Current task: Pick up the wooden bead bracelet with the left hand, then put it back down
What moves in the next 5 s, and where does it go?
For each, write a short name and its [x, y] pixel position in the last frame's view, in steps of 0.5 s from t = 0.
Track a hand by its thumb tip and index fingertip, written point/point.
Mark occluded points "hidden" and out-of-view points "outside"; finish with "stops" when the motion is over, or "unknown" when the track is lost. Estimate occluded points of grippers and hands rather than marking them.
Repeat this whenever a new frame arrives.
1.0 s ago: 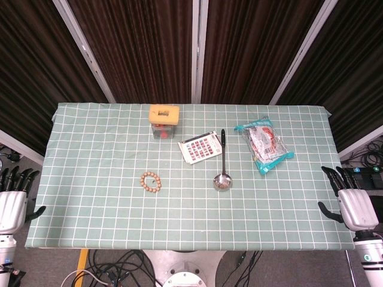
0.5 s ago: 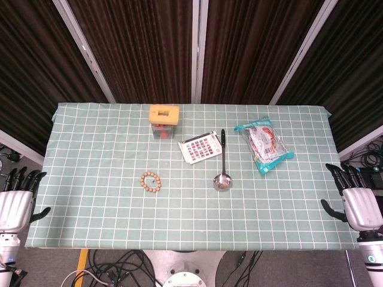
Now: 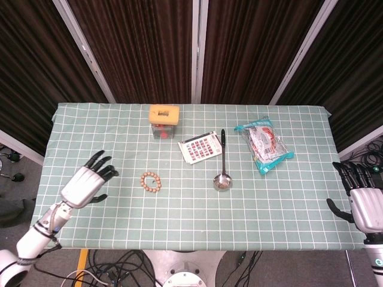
wooden bead bracelet: [151, 182] [151, 182] [151, 182] [151, 182] [151, 183] [156, 186] [152, 177] [149, 166] [147, 164] [141, 160] [138, 158]
left robot hand: [107, 196]/[118, 174] [138, 191]/[153, 176] [142, 190]/[154, 178] [146, 190]/[156, 179] [148, 192]/[157, 182] [150, 189]/[152, 184] [154, 177]/[146, 178] [153, 171]/[144, 169] [153, 168]/[145, 173] [142, 165]/[141, 165] [140, 166]/[141, 165]
right robot hand: [328, 199]/[333, 163] [327, 200]/[333, 163] [326, 200]/[332, 163] [327, 201]/[333, 165] [327, 202]/[334, 165] [326, 203]/[333, 166] [327, 204]/[334, 166] [336, 198]/[346, 160] [334, 198]/[343, 160] [333, 200]/[341, 162] [332, 201]/[341, 163]

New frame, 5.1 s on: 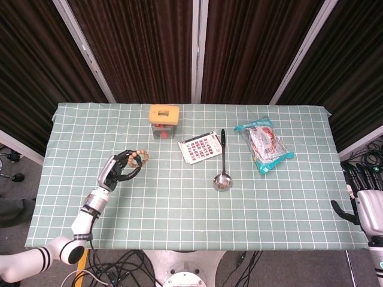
wooden bead bracelet: [138, 158] [140, 172] [141, 174] [141, 175] [141, 175] [143, 175] [148, 173] [150, 172] [150, 169] [155, 172] [162, 181]
left robot hand: [140, 167]/[141, 165] [141, 174]/[138, 177] [139, 172]/[136, 183] [139, 171]/[137, 184] [141, 173]/[138, 184] [142, 172]/[141, 183] [143, 170]/[144, 182] [144, 167]/[147, 180] [143, 168]/[149, 177] [133, 172]/[134, 158] [80, 182]/[77, 159]
right robot hand: [332, 201]/[341, 163] [335, 200]/[344, 161] [335, 200]/[344, 161] [335, 200]/[344, 161] [335, 200]/[344, 161] [335, 200]/[345, 161] [336, 201]/[345, 161] [336, 202]/[345, 162] [334, 202]/[343, 163] [333, 204]/[341, 165] [329, 206]/[335, 168]

